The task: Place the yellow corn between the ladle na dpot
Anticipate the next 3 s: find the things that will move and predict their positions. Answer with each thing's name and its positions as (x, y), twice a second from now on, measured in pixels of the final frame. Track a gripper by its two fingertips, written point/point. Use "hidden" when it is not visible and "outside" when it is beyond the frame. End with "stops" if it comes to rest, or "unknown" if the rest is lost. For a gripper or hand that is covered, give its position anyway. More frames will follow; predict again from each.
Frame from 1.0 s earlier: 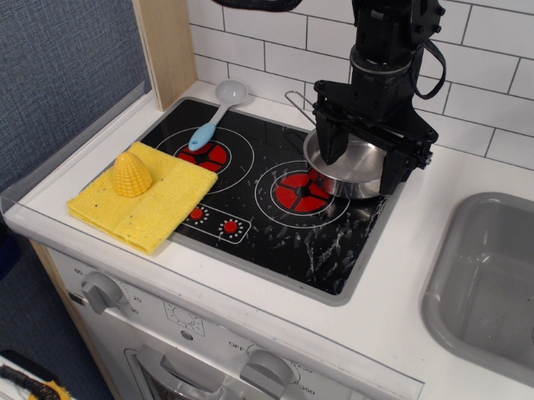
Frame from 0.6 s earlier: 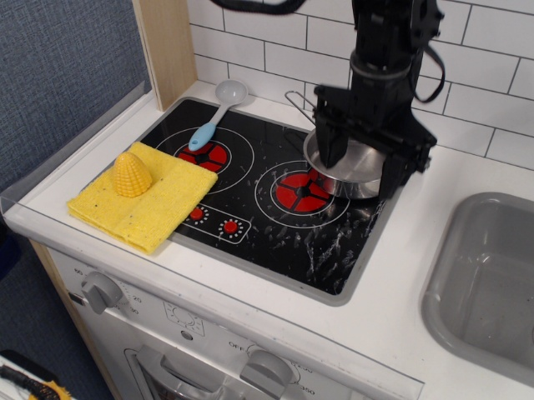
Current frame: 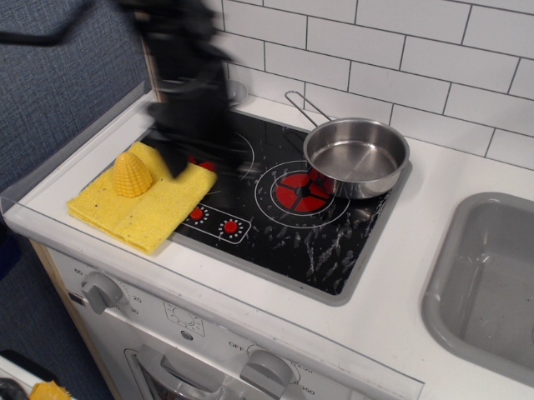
yellow toy corn: (131, 175) (131, 175) (131, 175) (138, 167) (175, 131) (251, 142) (259, 150)
black robot gripper: (176, 176)/(225, 206) (88, 154)/(133, 176) (96, 161)/(138, 182) (112, 160)/(150, 177) (159, 132)/(195, 145) (231, 146)/(266, 159) (236, 158)/(275, 174)

